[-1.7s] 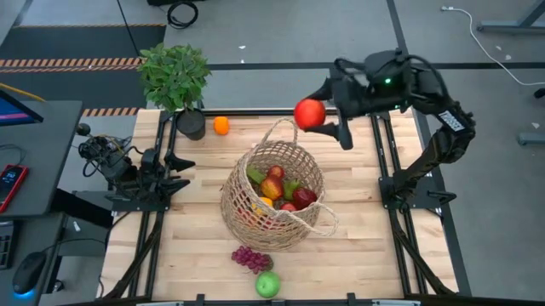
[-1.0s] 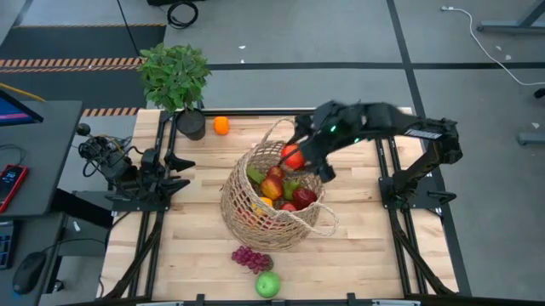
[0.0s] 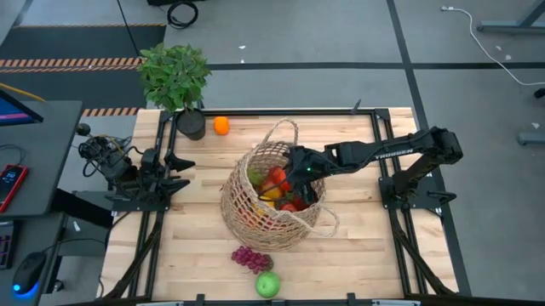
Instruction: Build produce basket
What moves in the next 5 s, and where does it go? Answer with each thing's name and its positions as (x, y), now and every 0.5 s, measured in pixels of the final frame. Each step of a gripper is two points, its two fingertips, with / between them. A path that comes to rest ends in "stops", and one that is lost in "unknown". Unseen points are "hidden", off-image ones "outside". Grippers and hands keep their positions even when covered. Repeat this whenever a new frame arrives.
robot's right gripper: (288, 193)/(283, 171) (273, 180)/(272, 154) (284, 164)/(285, 139) (326, 156)/(325, 134) (330, 173)/(327, 153) (283, 241)/(279, 219) (253, 271)/(250, 248) (251, 291)/(248, 268) outside/(263, 292) outside/(253, 284) outside/(255, 282)

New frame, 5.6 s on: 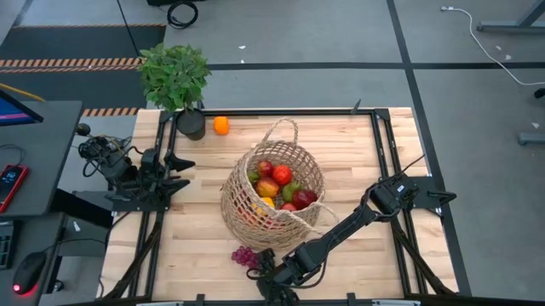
green apple: hidden hidden (243, 266) (245, 223) (258, 180) (289, 140) (335, 93) (370, 60) hidden hidden hidden
robot's right gripper: (272, 298)/(261, 276) (263, 291)/(254, 269) (244, 281)/(237, 257) (234, 241)/(232, 216) (249, 193)/(257, 164) (284, 149)/(294, 126) (338, 97)/(337, 77) (426, 26)/(404, 10) outside outside (373, 80)/(379, 55)

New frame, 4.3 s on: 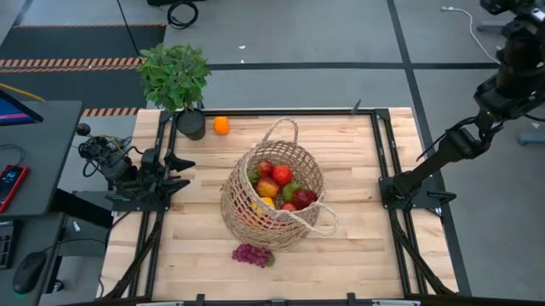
green apple: hidden hidden (340, 133) (326, 146) (307, 165) (296, 175) (290, 181) (288, 184) (281, 193) stops
robot's right gripper: outside (409, 41)/(409, 17) (350, 117)/(357, 92) (321, 163)/(324, 136) (302, 177)/(301, 152) (293, 180)/(292, 157) (285, 194)/(283, 173) (288, 200)/(286, 180) (290, 202)/(289, 179) (296, 191)/(297, 166) (320, 168)/(326, 142)

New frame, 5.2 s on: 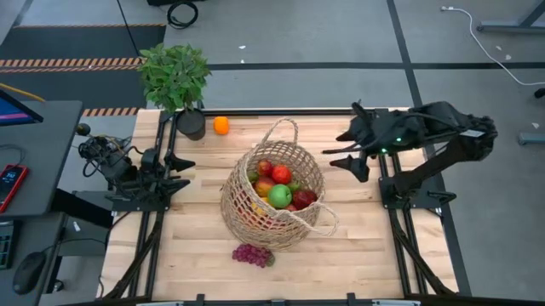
robot's left gripper: (195, 164)/(190, 181) (195, 164)/(190, 181) (192, 154)/(189, 168) (187, 145)/(184, 147) (177, 136)/(176, 131) (184, 136)/(191, 147) (193, 129)/(214, 144) (225, 114)/(244, 129) (231, 114)/(250, 127) (230, 111)/(248, 125) (241, 109)/(259, 115)
robot's right gripper: (330, 165)/(335, 142) (336, 168)/(340, 151) (348, 164)/(346, 151) (350, 172)/(345, 162) (350, 170)/(341, 164) (340, 178)/(337, 168) stops

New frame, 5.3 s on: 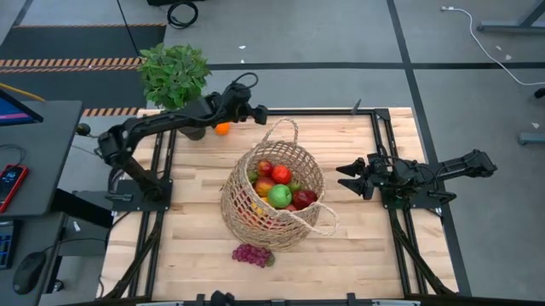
robot's left gripper: (249, 106)/(267, 110) (249, 113)/(266, 117) (235, 111)/(253, 115) (223, 114)/(240, 124) (217, 116)/(231, 130) (214, 117)/(224, 134) (215, 115)/(220, 134) (213, 120)/(217, 138) (218, 122)/(222, 140) (221, 124)/(224, 142) (225, 122)/(220, 141)

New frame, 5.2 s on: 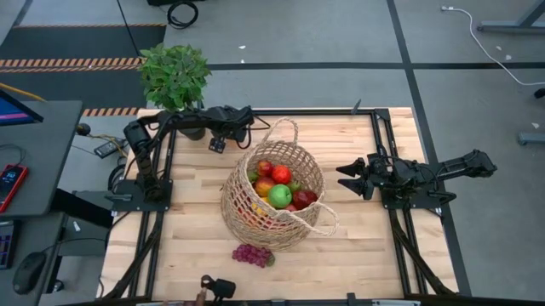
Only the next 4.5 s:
orange: hidden (234, 141) (235, 144) (237, 139) (239, 132) (255, 103) (258, 79) (256, 71) (261, 86) (269, 111)
robot's left gripper: (226, 120)/(219, 138) (233, 128)/(226, 146) (235, 135)/(230, 153) (233, 137)/(230, 153) (236, 129)/(235, 144) (251, 96)/(257, 114) (254, 76)/(266, 88) (262, 71)/(260, 76) (264, 75)/(257, 77) (274, 111)/(278, 137)

